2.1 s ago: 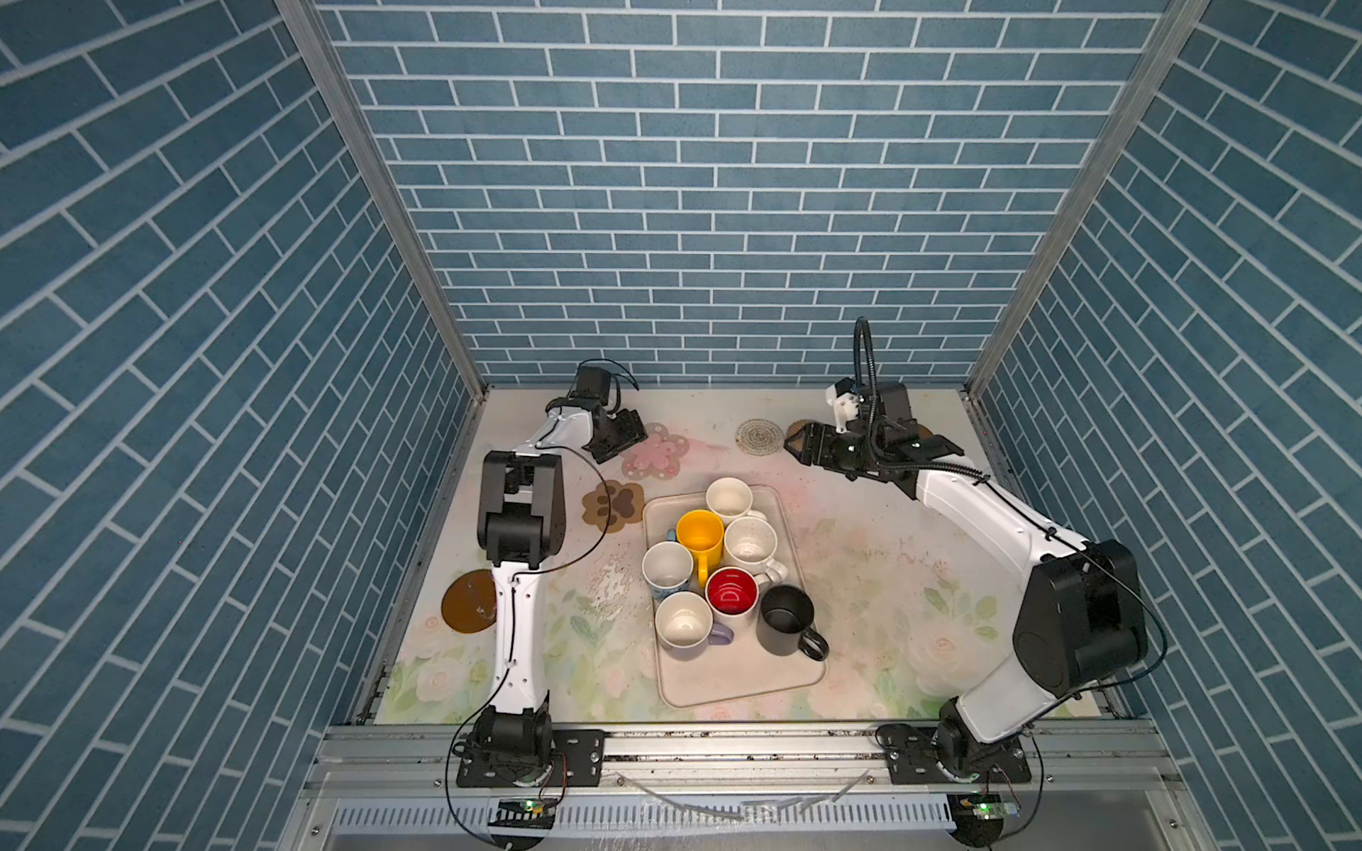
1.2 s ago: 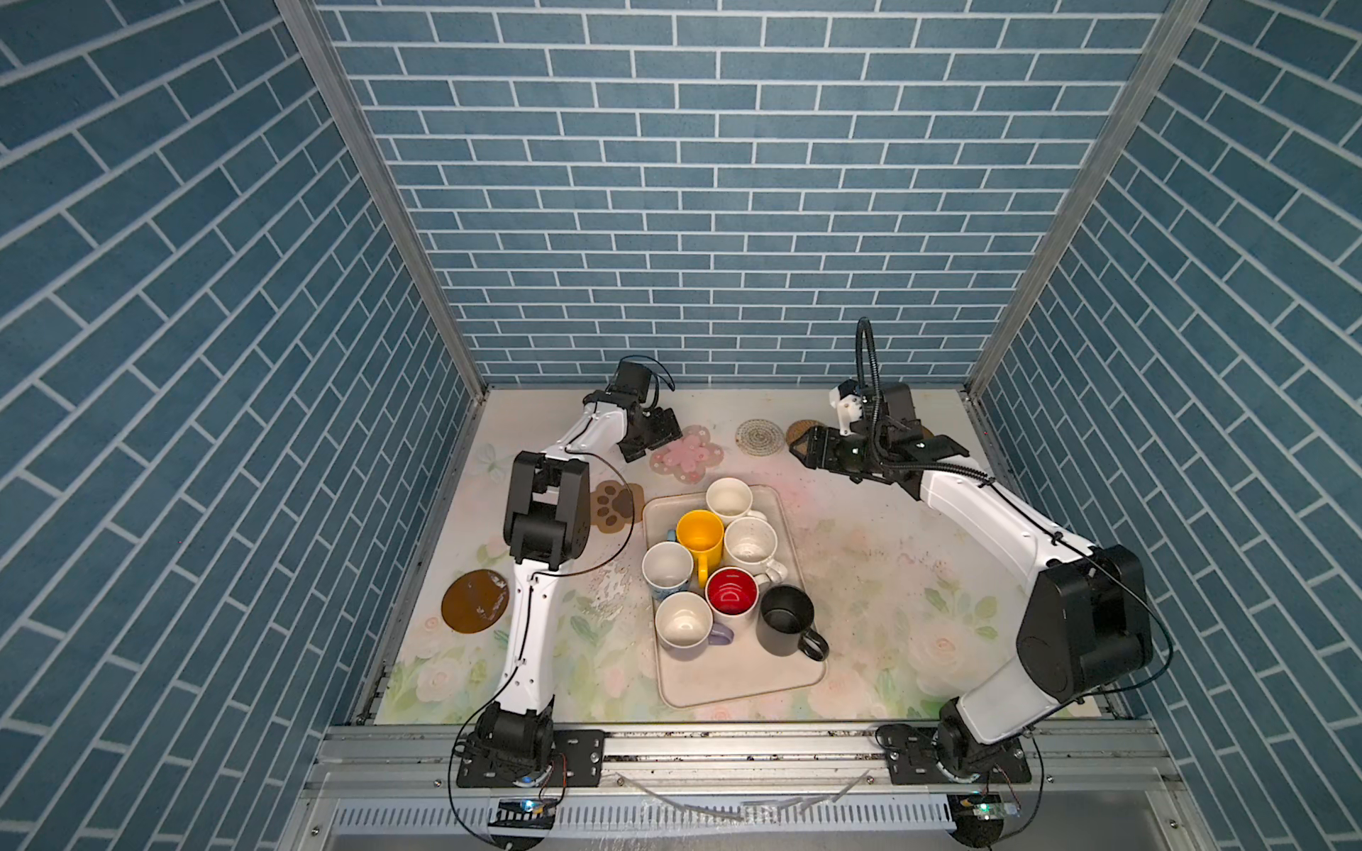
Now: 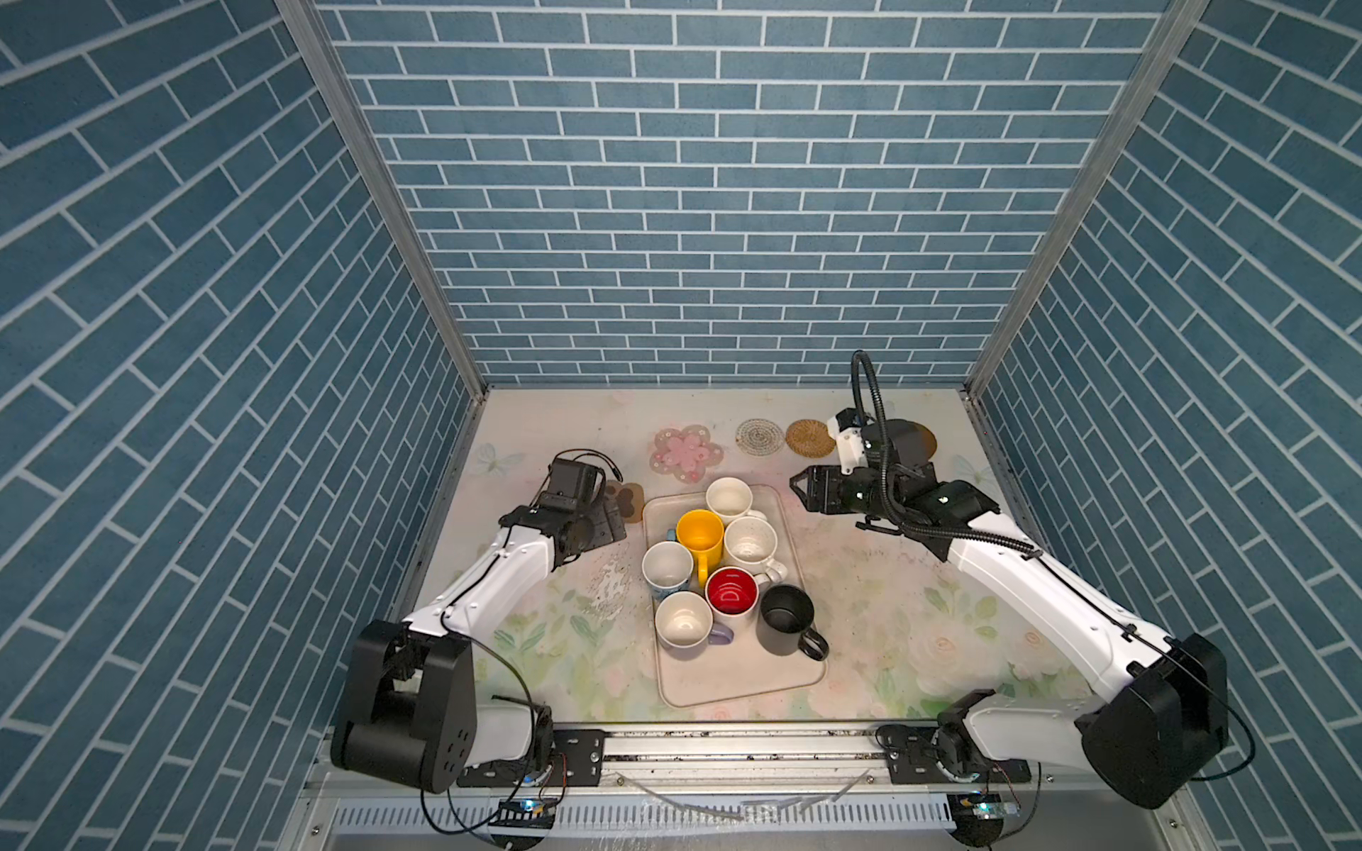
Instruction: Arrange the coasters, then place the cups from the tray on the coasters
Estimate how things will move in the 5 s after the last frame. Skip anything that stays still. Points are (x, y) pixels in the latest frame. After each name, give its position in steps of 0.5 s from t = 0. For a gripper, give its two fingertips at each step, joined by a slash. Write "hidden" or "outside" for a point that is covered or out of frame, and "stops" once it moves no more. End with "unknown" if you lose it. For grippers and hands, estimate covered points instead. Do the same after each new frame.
brown paw-shaped coaster: (613, 504) (613, 504) (613, 504) (615, 500) (613, 491) (614, 481) (615, 470) stops
robot's left gripper: (566, 538)/(615, 522) (572, 561)/(619, 546) (582, 550)/(625, 539) (591, 531)/(631, 520) (592, 513)/(630, 501) (594, 493)/(631, 482) (597, 478)/(633, 467) (585, 450)/(629, 437) (550, 483)/(604, 465) (490, 583)/(544, 551) (455, 632)/(499, 584)
robot's right gripper: (792, 482)/(824, 482) (794, 501)/(827, 500) (793, 501)/(826, 500) (787, 501)/(820, 500) (779, 475)/(812, 475) (777, 457)/(809, 458) (781, 448)/(811, 450) (791, 438)/(822, 441) (816, 476)/(847, 480) (824, 511)/(854, 517) (822, 515)/(851, 520)

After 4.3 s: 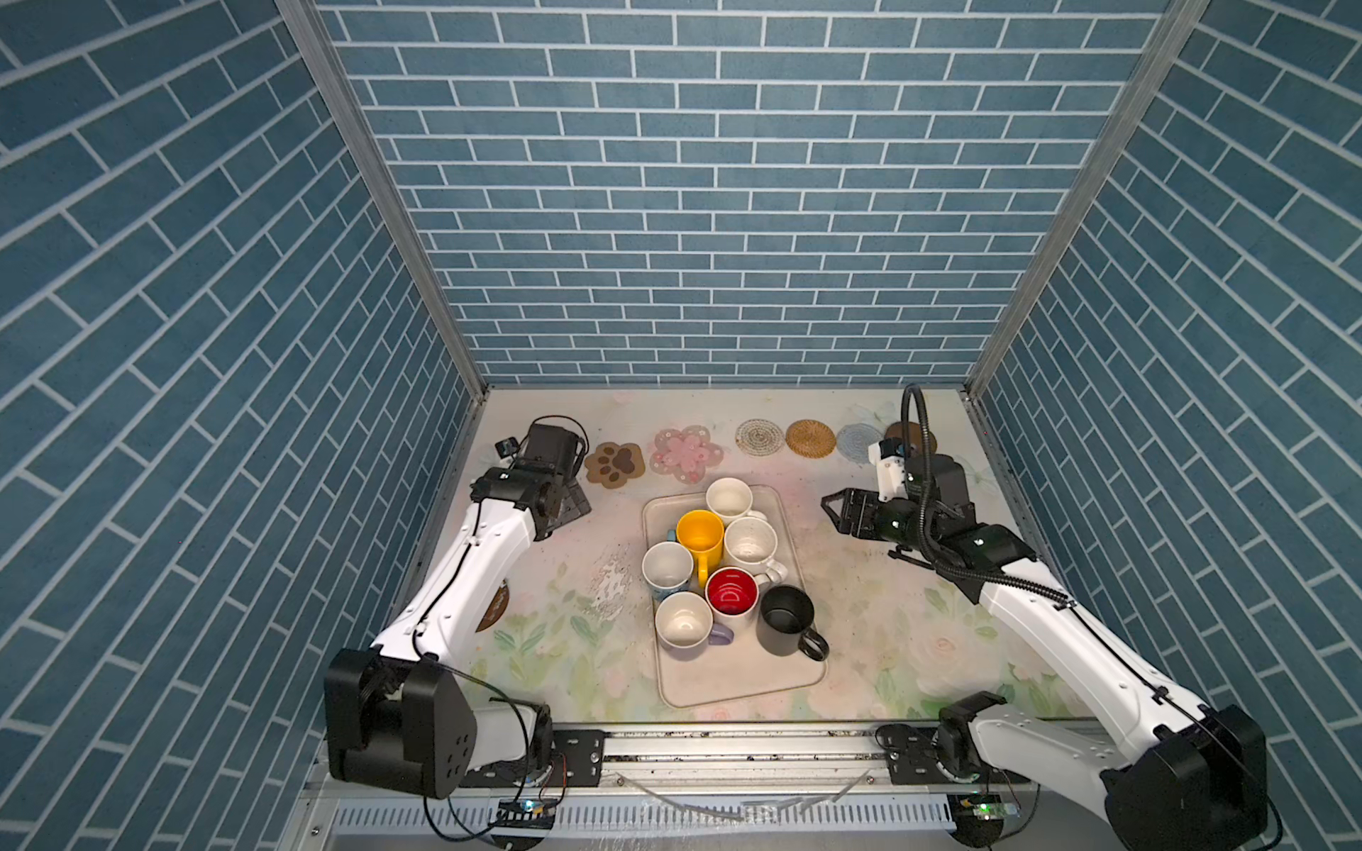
dark brown round coaster: (475, 600) hidden hidden hidden (486, 564) (514, 521) (538, 486) (553, 471) stops
robot's left gripper: (510, 529)/(565, 503) (468, 621)/(518, 579) (450, 657)/(485, 604) (462, 623)/(489, 576) (467, 591)/(491, 550) (493, 541)/(519, 507) (515, 499)/(540, 469) (529, 479)/(553, 450) (523, 469)/(559, 436) (541, 486)/(588, 459) (579, 537)/(633, 521)
robot's right gripper: (824, 501)/(855, 506) (823, 514)/(853, 520) (820, 517)/(849, 523) (817, 514)/(846, 521) (813, 502)/(842, 509) (810, 489)/(839, 496) (813, 471)/(842, 480) (823, 467)/(851, 478) (830, 460)/(857, 469) (832, 487)/(859, 492) (815, 539)/(837, 538)

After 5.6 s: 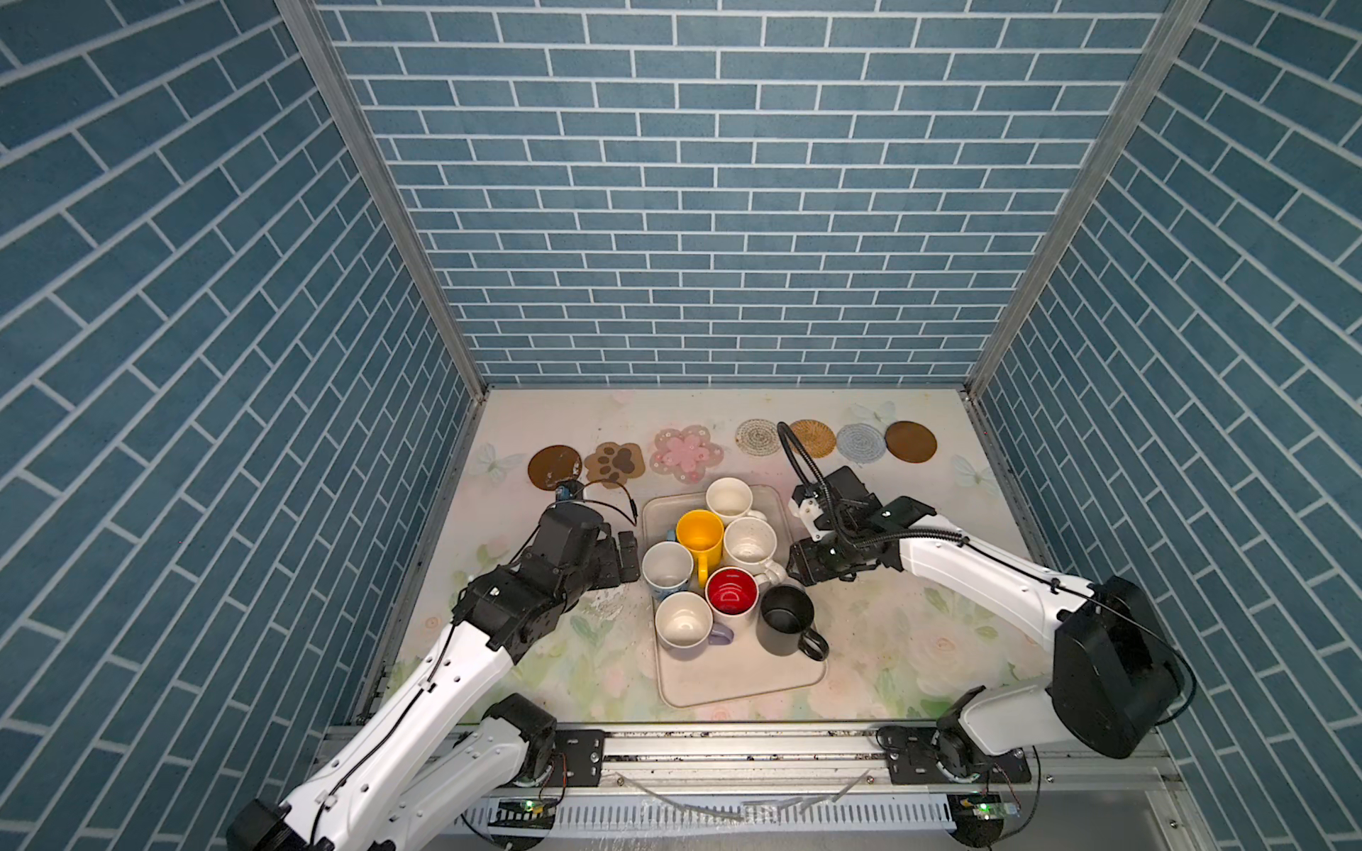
wide white mug: (751, 547) (751, 547) (751, 547) (751, 547) (757, 545) (763, 543) (773, 540) (793, 525) (832, 497) (873, 468) (903, 440)
robot's left gripper: (578, 551)/(636, 544) (576, 550)/(634, 544) (581, 545)/(639, 541) (583, 545)/(641, 541) (585, 547)/(643, 544) (585, 543)/(644, 539) (589, 535)/(648, 531) (596, 525)/(655, 522) (614, 501)/(672, 499) (655, 449)/(710, 450) (685, 415)/(738, 419)
robot's right gripper: (788, 573)/(812, 566) (780, 563)/(803, 554) (778, 566)/(797, 557) (766, 570)/(786, 559) (767, 574)/(780, 567) (772, 571)/(780, 567) (788, 570)/(797, 566) (803, 558)/(812, 554) (841, 527)/(850, 526) (879, 487)/(888, 488) (908, 452)/(917, 454)

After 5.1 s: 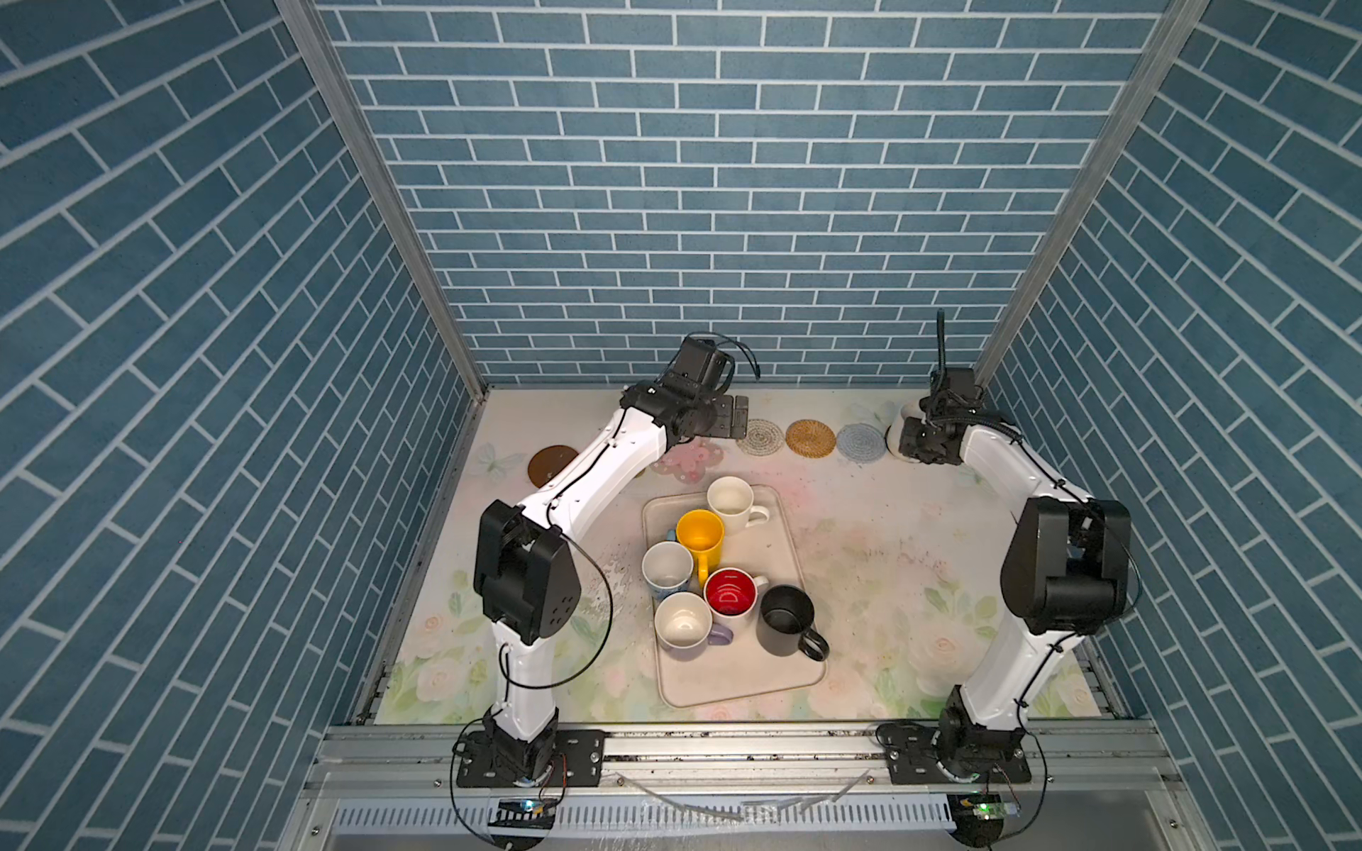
robot's left gripper: (688, 413)/(740, 417) (688, 416)/(740, 420) (690, 423)/(741, 427) (691, 425)/(741, 428) (676, 434)/(728, 438) (643, 468)/(698, 472) (601, 531)/(658, 534) (585, 575)/(642, 573) (587, 573)/(643, 568) (589, 551)/(647, 546) (582, 556)/(640, 552)
robot's right gripper: (911, 445)/(920, 446) (913, 428)/(922, 430) (916, 433)/(924, 435) (912, 431)/(926, 434) (912, 414)/(940, 420) (892, 419)/(923, 422) (830, 479)/(848, 477) (775, 512)/(797, 505) (761, 522)/(781, 512) (758, 524)/(775, 512) (753, 519)/(765, 510)

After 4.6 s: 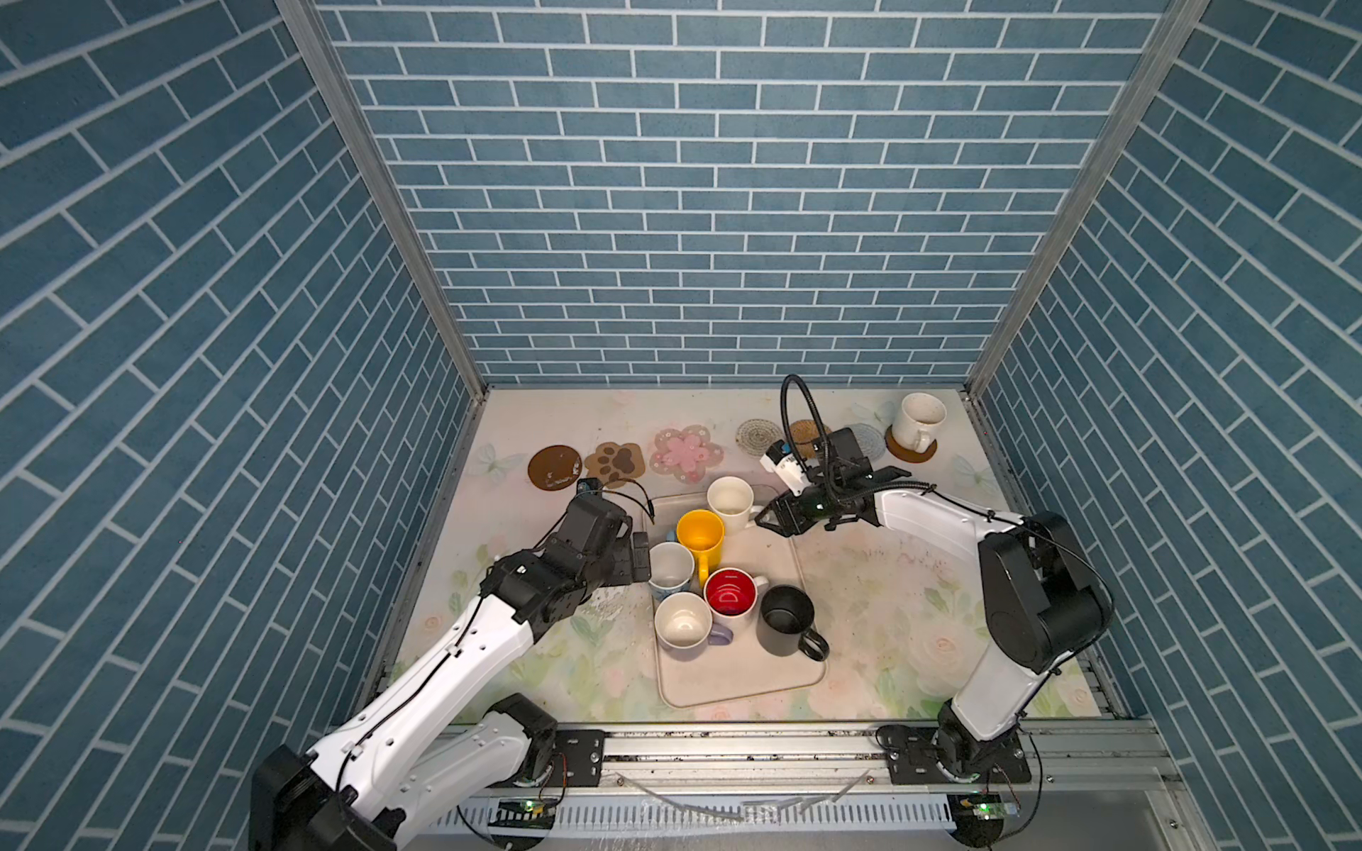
cream white mug: (730, 504) (730, 504) (735, 499) (742, 496) (752, 488) (783, 459) (836, 431) (860, 417) stops
robot's left gripper: (588, 552)/(645, 548) (582, 557)/(640, 553) (584, 558)/(642, 554) (584, 556)/(642, 553) (587, 548)/(645, 545) (607, 511)/(665, 511) (631, 472)/(685, 473) (645, 438)/(697, 437) stops
robot's right gripper: (757, 521)/(774, 510) (751, 520)/(763, 511) (748, 526)/(754, 520) (751, 525)/(755, 521) (765, 510)/(770, 507) (792, 479)/(798, 476) (845, 453)/(852, 452) (864, 433)/(871, 433) stops

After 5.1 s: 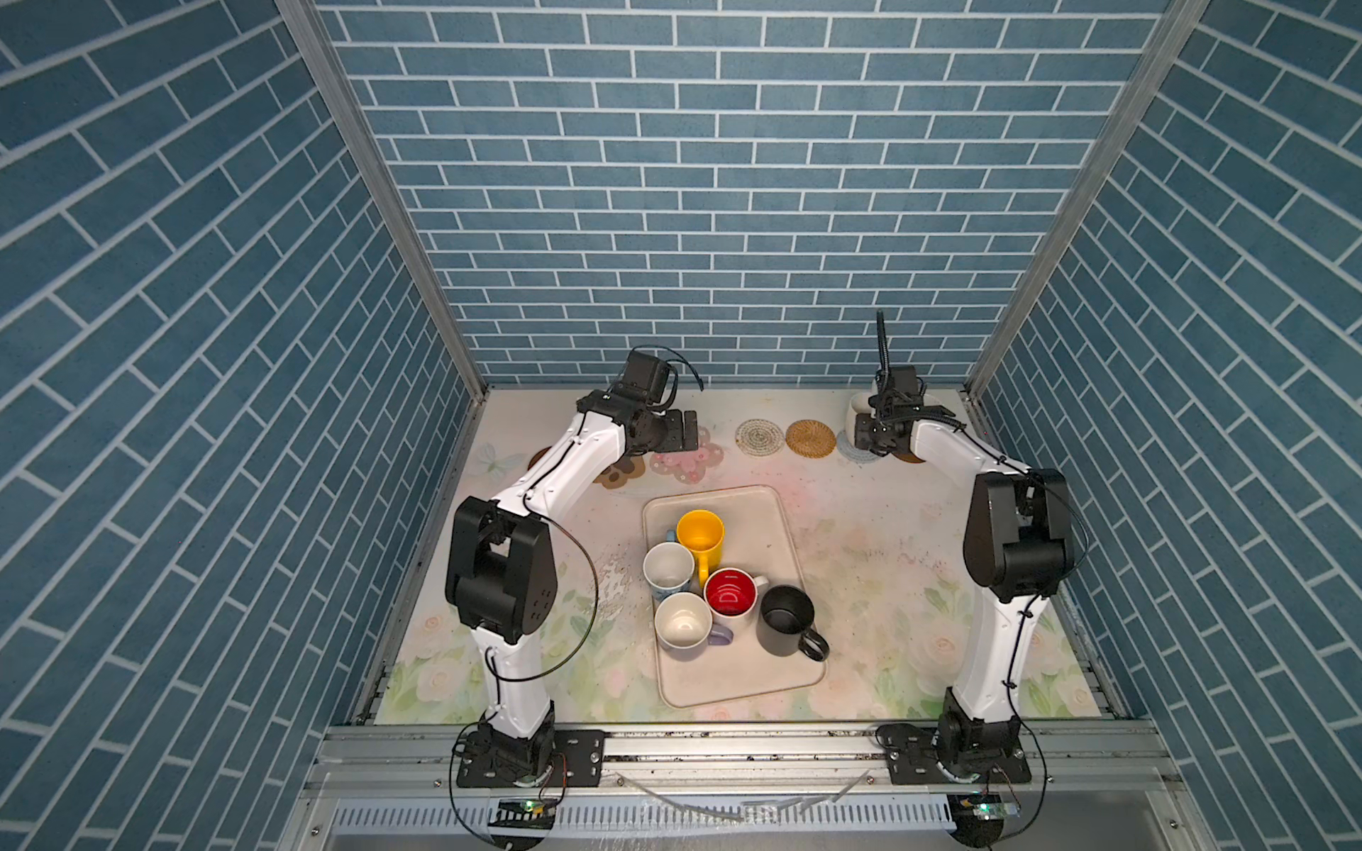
robot's left gripper: (643, 439)/(692, 435) (639, 452)/(688, 448) (634, 449)/(684, 444) (610, 495)/(657, 488) (600, 564)/(636, 557) (607, 586)/(640, 575) (623, 566)/(653, 556) (636, 553)/(653, 547) (648, 545)/(649, 544) (650, 542)/(651, 541) (655, 530)/(656, 530)
robot's right gripper: (868, 435)/(874, 435) (864, 437)/(878, 438) (861, 426)/(890, 429) (866, 436)/(895, 439) (807, 509)/(827, 508) (789, 534)/(803, 535) (785, 540)/(796, 541) stops

